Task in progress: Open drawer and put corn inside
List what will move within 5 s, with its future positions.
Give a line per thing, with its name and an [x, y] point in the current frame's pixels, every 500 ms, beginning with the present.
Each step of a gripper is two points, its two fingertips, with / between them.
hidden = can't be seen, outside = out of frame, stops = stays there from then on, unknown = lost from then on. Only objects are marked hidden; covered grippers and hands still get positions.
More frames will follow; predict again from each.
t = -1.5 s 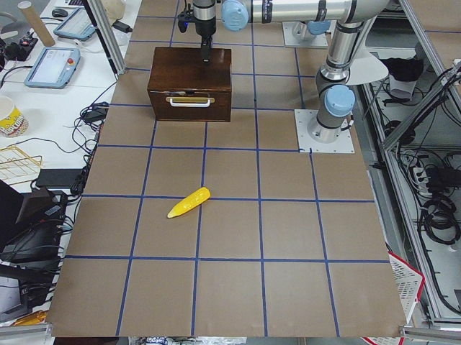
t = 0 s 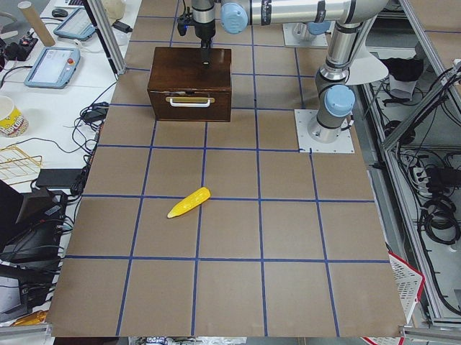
robot's left gripper: [207, 68]/[209, 54] [207, 68]/[209, 54] [207, 67]/[208, 53] [204, 72]/[204, 57] [199, 84]/[200, 68] [195, 105]/[197, 86] [188, 113]/[191, 94] [186, 118]/[188, 99] [185, 120]/[187, 101] stops

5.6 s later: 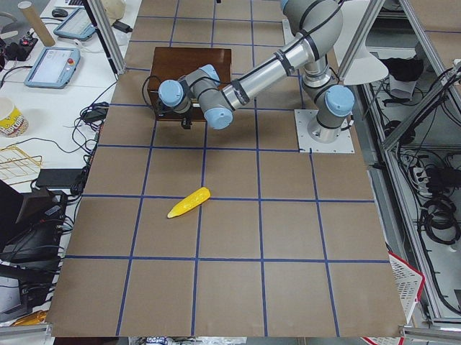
wooden drawer with white handle: [190, 93] [190, 93] [190, 95] [190, 96] [189, 100] [189, 102] [189, 105] [189, 107] [189, 107] [189, 108] [188, 111]
robot's left gripper: [190, 123]/[191, 103] [192, 125]/[192, 105] [191, 125]/[192, 106] [190, 128]/[191, 109] [191, 132]/[192, 112] [190, 136]/[191, 116] [189, 138]/[191, 118] [188, 139]/[190, 119] [187, 140]/[190, 120] [187, 141]/[191, 122] [184, 144]/[188, 124]

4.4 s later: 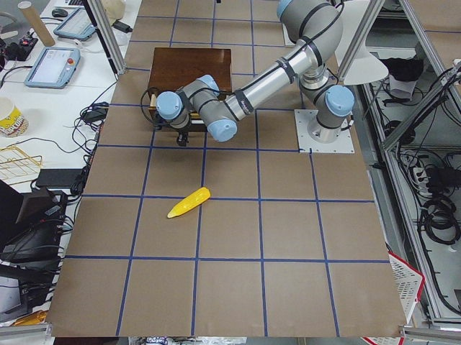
yellow corn cob: [189, 203] [189, 203] [189, 203] [189, 203] [189, 203] [189, 203] [189, 203] [189, 203] [189, 203] [187, 199] [182, 190]
robot's left gripper: [187, 141]/[190, 121] [184, 143]/[189, 123] [183, 150]/[188, 131] [181, 152]/[186, 133] [182, 151]/[184, 130] [176, 168]/[174, 146] [177, 187]/[172, 166] [192, 197]/[183, 179] [198, 202]/[188, 186] [199, 204]/[189, 188] [196, 200]/[191, 192]

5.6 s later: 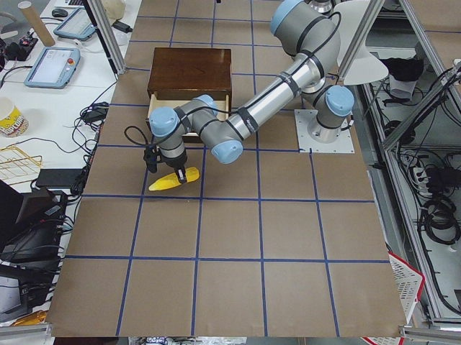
yellow corn cob: [175, 180] [173, 141] [171, 105] [177, 106] [182, 107] [187, 108] [188, 113] [188, 117] stops
robot's left gripper: [184, 182]/[182, 174] [178, 148]/[178, 142] [180, 107]/[181, 102] [186, 102]/[188, 97] [192, 107]/[193, 103] [194, 111]/[195, 106] [191, 117]/[194, 106] [185, 113]/[190, 96] [181, 90]/[185, 74] [191, 65]/[193, 51] [206, 65]/[207, 50]

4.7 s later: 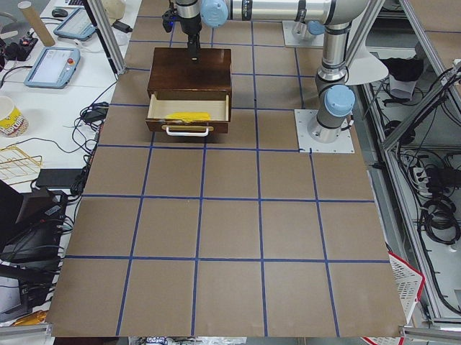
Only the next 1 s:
robot's left gripper: [196, 64]/[198, 49] [211, 65]/[212, 51] [216, 64]/[217, 50]

